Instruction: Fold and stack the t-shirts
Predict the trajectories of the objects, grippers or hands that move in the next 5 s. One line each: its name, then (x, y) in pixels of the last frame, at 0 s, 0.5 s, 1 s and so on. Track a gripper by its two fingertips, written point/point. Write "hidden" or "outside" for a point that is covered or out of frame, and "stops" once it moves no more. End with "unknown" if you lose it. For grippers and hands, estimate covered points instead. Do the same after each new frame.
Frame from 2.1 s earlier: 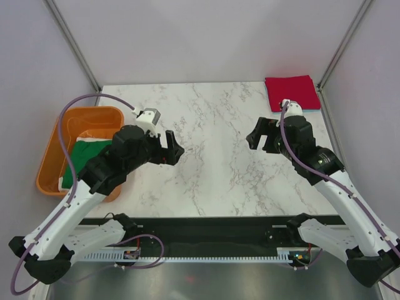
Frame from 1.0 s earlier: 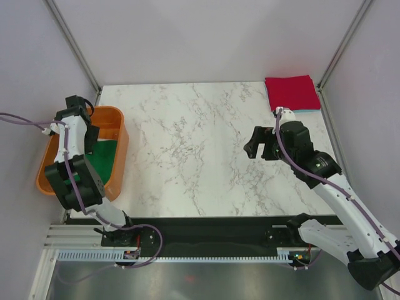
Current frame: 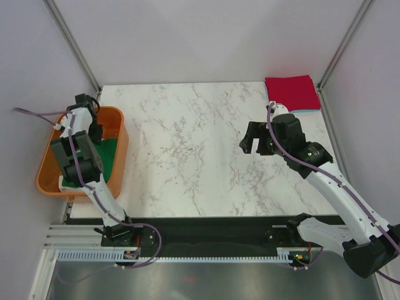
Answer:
green t-shirt: (89, 164) (114, 99) (162, 108) (212, 174) (215, 154) (218, 140) (221, 152) (219, 139) (216, 160) (226, 176) (226, 176)
white t-shirt: (88, 164) (96, 149) (100, 141) stops
robot's left gripper: (99, 143)/(99, 143) (98, 84)/(98, 84) (173, 124)/(181, 121) (176, 165)/(186, 160) (185, 177)/(187, 176) (196, 125)/(196, 125) (192, 147)/(192, 147) (204, 107)/(204, 107) (245, 137)/(250, 137) (194, 164)/(201, 164) (184, 185)/(198, 184)
robot's right gripper: (241, 144)/(261, 144) (242, 143)/(263, 143) (245, 145)/(266, 146) (227, 162)/(242, 162) (230, 168)/(230, 168) (233, 107)/(233, 107) (236, 137)/(236, 137) (239, 124)/(246, 124) (253, 124)/(266, 125) (239, 166)/(246, 167) (237, 187)/(248, 190)

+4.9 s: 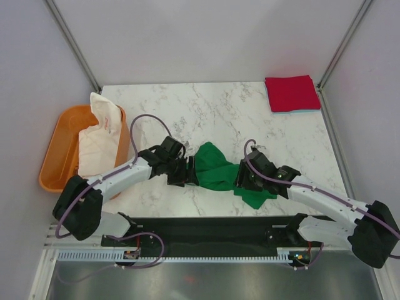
green t-shirt: (226, 176) (225, 168) (220, 147) (221, 151) (226, 149) (226, 149) (226, 149) (226, 149) (226, 149) (219, 150) (212, 148)
robot's left gripper: (185, 185)/(198, 184) (192, 174)/(192, 174) (188, 135)/(188, 135) (185, 131)/(185, 131) (196, 129)/(204, 130) (190, 168)/(198, 167) (194, 162)/(201, 159) (196, 163)/(201, 161) (200, 162)/(200, 162) (195, 133)/(195, 133) (185, 119)/(185, 119)
robot's right gripper: (234, 183)/(245, 185) (251, 184)/(254, 184) (256, 147)/(256, 147) (248, 153)/(248, 153) (252, 132)/(261, 133) (251, 141)/(259, 142) (249, 142)/(257, 143) (249, 146)/(257, 146) (249, 153)/(257, 154) (241, 154)/(249, 156) (246, 157)/(246, 157)

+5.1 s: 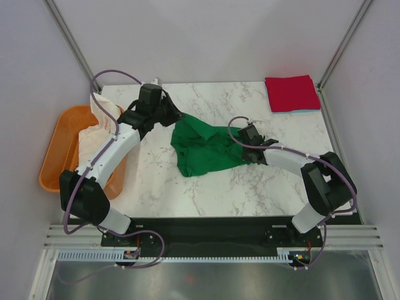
green t-shirt: (210, 147) (209, 126) (226, 148) (230, 154) (230, 154) (230, 154) (230, 154) (230, 155) (231, 140) (215, 103) (212, 151)
robot's left gripper: (184, 115)/(184, 115) (168, 75)/(168, 75) (172, 113)/(172, 113) (175, 131)/(175, 131) (175, 134)/(175, 134) (175, 134)/(175, 134) (176, 134)/(176, 134) (176, 136)/(176, 136) (174, 103)/(174, 103) (130, 55)/(130, 55) (99, 78)/(99, 78)
robot's right gripper: (249, 156)/(249, 156) (288, 109)/(288, 109) (289, 139)/(289, 139) (280, 141)/(288, 145) (295, 164)/(298, 168) (290, 158)/(293, 163) (289, 162)/(291, 168) (289, 167)/(290, 168) (307, 132)/(307, 132) (348, 72)/(348, 72) (369, 92)/(369, 92)

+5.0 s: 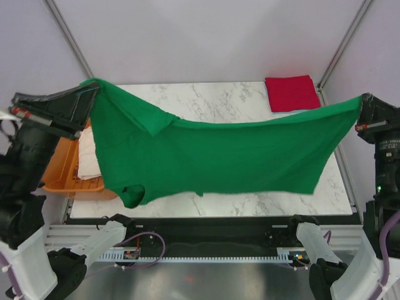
green t-shirt: (211, 151) (232, 150) (225, 155) (220, 168) (236, 166) (227, 146) (224, 140) (222, 133) (225, 153) (220, 127) (214, 115)
robot's left gripper: (99, 78)/(99, 78) (143, 64)/(143, 64) (105, 104)/(105, 104) (101, 91)/(101, 91) (178, 84)/(178, 84) (180, 83)/(180, 83) (155, 62)/(155, 62) (111, 89)/(111, 89) (130, 78)/(130, 78) (160, 81)/(160, 81) (126, 67)/(126, 67)
robot's right gripper: (369, 92)/(369, 92) (351, 88)/(351, 88) (379, 126)/(379, 126) (374, 115)/(374, 115) (303, 110)/(303, 110) (285, 98)/(285, 98) (312, 73)/(312, 73) (357, 97)/(357, 97) (325, 98)/(325, 98) (290, 90)/(290, 90) (320, 68)/(320, 68)

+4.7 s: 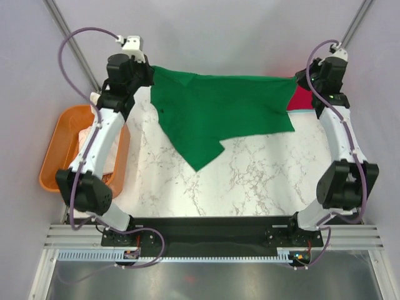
green t-shirt: (216, 111) (213, 118) (216, 130) (220, 143) (224, 154) (229, 149) (233, 146) (237, 148) stops
robot's left gripper: (153, 68)/(153, 68) (109, 79)/(109, 79) (98, 73)/(98, 73) (162, 90)/(162, 90) (171, 90)/(171, 90) (179, 83)/(179, 83) (195, 89)/(195, 89) (207, 92)/(207, 92) (214, 100)/(214, 100) (206, 100)/(211, 98) (186, 106)/(193, 104)
robot's right gripper: (298, 74)/(298, 74) (336, 84)/(336, 84) (355, 82)/(355, 82) (288, 106)/(288, 106) (275, 100)/(275, 100) (290, 88)/(290, 88) (304, 101)/(304, 101) (311, 105)/(311, 105) (316, 109)/(316, 109) (310, 103)/(313, 105) (306, 120)/(311, 124)

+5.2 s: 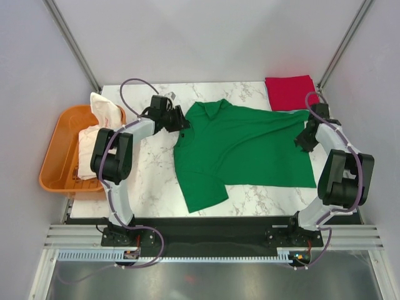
green t-shirt: (238, 150) (236, 151) (228, 155) (228, 155) (226, 155) (224, 154) (222, 154) stops
robot's left gripper: (183, 128)/(190, 126) (175, 135)/(180, 133) (158, 146)/(164, 144) (176, 113)/(184, 110) (194, 124)/(203, 121) (185, 125)/(193, 121) (176, 126)/(185, 122) (179, 130)/(189, 127) (172, 178)/(181, 175) (172, 207)/(180, 203) (168, 230)/(178, 228)
robot's right gripper: (298, 146)/(302, 150) (302, 167)/(305, 170) (293, 165)/(297, 168) (288, 124)/(295, 129) (282, 105)/(291, 109) (283, 111)/(292, 116) (284, 141)/(292, 146) (286, 157)/(292, 162) (289, 166)/(295, 171) (291, 163)/(298, 168) (294, 163)/(301, 168)

